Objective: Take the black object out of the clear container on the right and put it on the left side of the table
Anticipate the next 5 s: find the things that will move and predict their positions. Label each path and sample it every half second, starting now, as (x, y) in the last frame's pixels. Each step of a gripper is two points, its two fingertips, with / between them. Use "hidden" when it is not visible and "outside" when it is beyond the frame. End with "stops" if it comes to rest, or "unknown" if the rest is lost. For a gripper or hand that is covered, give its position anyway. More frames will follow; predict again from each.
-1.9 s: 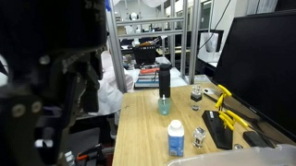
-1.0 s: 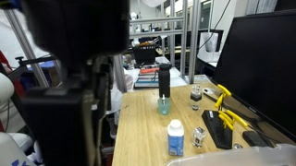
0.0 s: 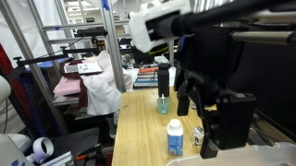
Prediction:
black two-finger gripper: (183, 114)/(208, 156) (201, 116)/(224, 156) (220, 118)/(240, 156) (238, 122)/(255, 157) (253, 155)/(272, 164) outside outside outside outside outside outside

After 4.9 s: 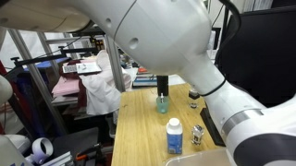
black two-finger gripper: outside outside outside outside outside outside (265, 164)/(271, 164) (236, 135)/(241, 138) (201, 102)/(205, 104) (181, 104)/(185, 106) (177, 110)/(181, 112)

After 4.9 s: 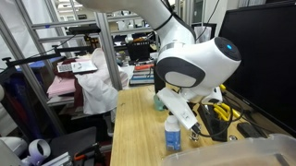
small black clamp-like object: hidden hidden (173, 109) (171, 110) (165, 112) (164, 112) (162, 110) (160, 110) stops
black two-finger gripper: (177, 110)/(181, 113) (175, 110)/(179, 112) (174, 109)/(177, 112) (171, 110)/(175, 112) (166, 112)/(169, 114) (164, 112)/(171, 116) (160, 109)/(177, 118) (158, 108)/(174, 117) (159, 107)/(172, 114) (160, 105)/(171, 112) (161, 104)/(172, 112)

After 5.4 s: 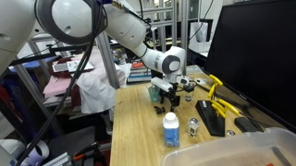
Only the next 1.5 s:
black two-finger gripper: (161, 103)/(172, 111) (162, 99)/(172, 107) (163, 95)/(172, 103) (164, 92)/(172, 99)

